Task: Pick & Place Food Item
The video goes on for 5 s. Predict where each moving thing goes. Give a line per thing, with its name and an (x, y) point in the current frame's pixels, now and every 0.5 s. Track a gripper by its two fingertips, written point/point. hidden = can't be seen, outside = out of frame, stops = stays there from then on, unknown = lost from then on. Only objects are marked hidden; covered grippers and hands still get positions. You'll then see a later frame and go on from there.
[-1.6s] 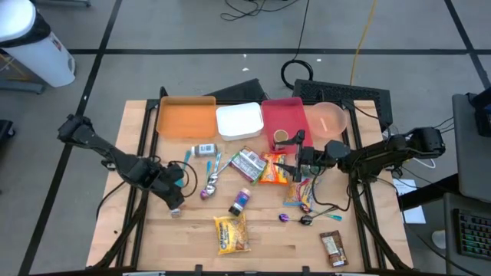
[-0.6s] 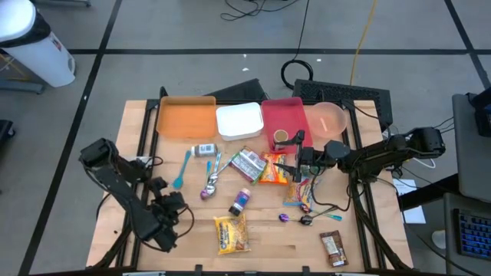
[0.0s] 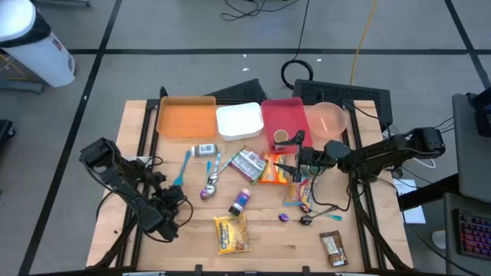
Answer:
small brown spice jar: hidden hidden hidden hidden (153, 229) (149, 238) (147, 244) stops
robot's left gripper: (163, 173)/(171, 189) (165, 174)/(175, 189) (174, 174)/(178, 191) (173, 171)/(176, 188) (173, 174)/(175, 183) (173, 176)/(174, 176) (170, 176)/(170, 179) (170, 171)/(173, 181) (170, 168)/(173, 178) (169, 171)/(169, 173) (162, 173)/(162, 173)

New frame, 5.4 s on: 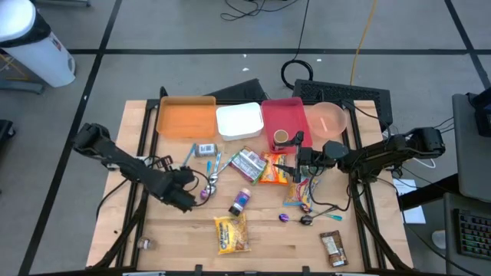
blue plastic spoon: (185, 161) (204, 156) (229, 161) (237, 176) (243, 179) (243, 179) (244, 179) (244, 177) (243, 169) (244, 158) (244, 148)
robot's left gripper: (175, 175)/(175, 176) (196, 171)/(196, 171) (220, 170)/(220, 170) (232, 182)/(232, 182) (232, 184)/(232, 184) (232, 183)/(232, 184) (232, 183)/(232, 183) (233, 180)/(233, 182) (235, 165)/(234, 176) (220, 145)/(221, 156) (200, 147)/(201, 156)
robot's right gripper: (273, 164)/(274, 146) (273, 162)/(275, 143) (273, 165)/(274, 147) (271, 177)/(268, 158) (260, 180)/(257, 162) (260, 176)/(258, 165) (259, 172)/(258, 169) (259, 171)/(259, 171) (258, 165)/(258, 165) (259, 156)/(259, 156) (259, 148)/(259, 148)

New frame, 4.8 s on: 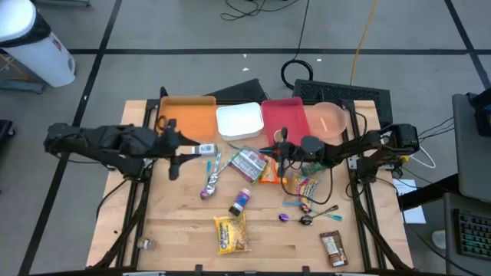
blue plastic spoon: (244, 149) (243, 147) (241, 149) (233, 157) (225, 165) (225, 166) (225, 163) (225, 164) (224, 164) (222, 157) (214, 142)
robot's left gripper: (202, 145)/(202, 155) (207, 153)/(208, 161) (202, 150)/(203, 158) (205, 152)/(206, 161) (210, 156)/(210, 165) (220, 164)/(219, 173) (219, 164)/(219, 172) (219, 169)/(219, 170) (220, 166)/(220, 167) (218, 160)/(218, 161) (210, 148)/(210, 149)
robot's right gripper: (259, 150)/(259, 150) (259, 147)/(259, 147) (260, 150)/(260, 150) (247, 161)/(247, 161) (243, 163)/(243, 163) (243, 162)/(243, 162) (242, 162)/(242, 162) (242, 163)/(242, 162) (243, 168)/(241, 160) (246, 160)/(244, 148) (256, 156)/(254, 144)

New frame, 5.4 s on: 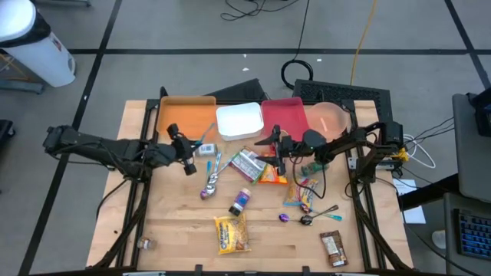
blue plastic spoon: (202, 138) (200, 135) (202, 132) (205, 129) (207, 126) stops
robot's left gripper: (203, 141)/(203, 142) (203, 137)/(203, 138) (211, 137)/(211, 138) (211, 136)/(211, 138) (210, 134)/(211, 137) (210, 133)/(213, 139) (212, 128)/(216, 137) (210, 112)/(215, 122) (193, 133)/(195, 143) (201, 156)/(201, 166) (198, 155)/(201, 164)

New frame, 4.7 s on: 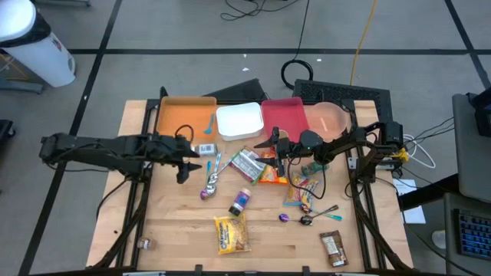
robot's left gripper: (201, 156)/(203, 166) (197, 153)/(200, 163) (196, 147)/(200, 157) (195, 145)/(198, 155) (197, 147)/(200, 157) (198, 152)/(200, 161) (200, 154)/(201, 160) (202, 154)/(204, 161) stops

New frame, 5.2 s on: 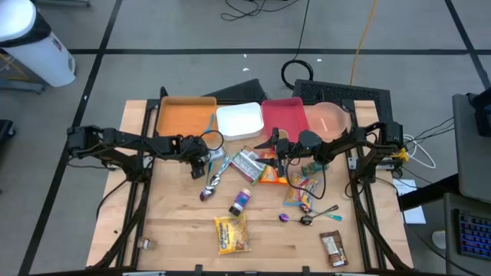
grey spice bottle with white cap: (212, 155) (211, 154) (217, 153) (227, 152) (232, 151) (233, 153) (236, 158) stops
robot's left gripper: (203, 156)/(205, 164) (200, 155)/(202, 164) (209, 156)/(211, 165) (221, 156)/(224, 163) (224, 157)/(227, 163) (226, 159)/(230, 165) (229, 163)/(232, 170) (228, 163)/(231, 170) (228, 163)/(231, 170) (230, 159)/(232, 172) (214, 132)/(217, 149)
robot's right gripper: (255, 159)/(254, 148) (255, 159)/(254, 149) (251, 174)/(249, 160) (238, 174)/(237, 159) (240, 169)/(238, 157) (241, 163)/(238, 150) (242, 160)/(239, 147) (242, 159)/(240, 149) (242, 161)/(240, 152) (241, 157)/(240, 148) (237, 159)/(237, 149)

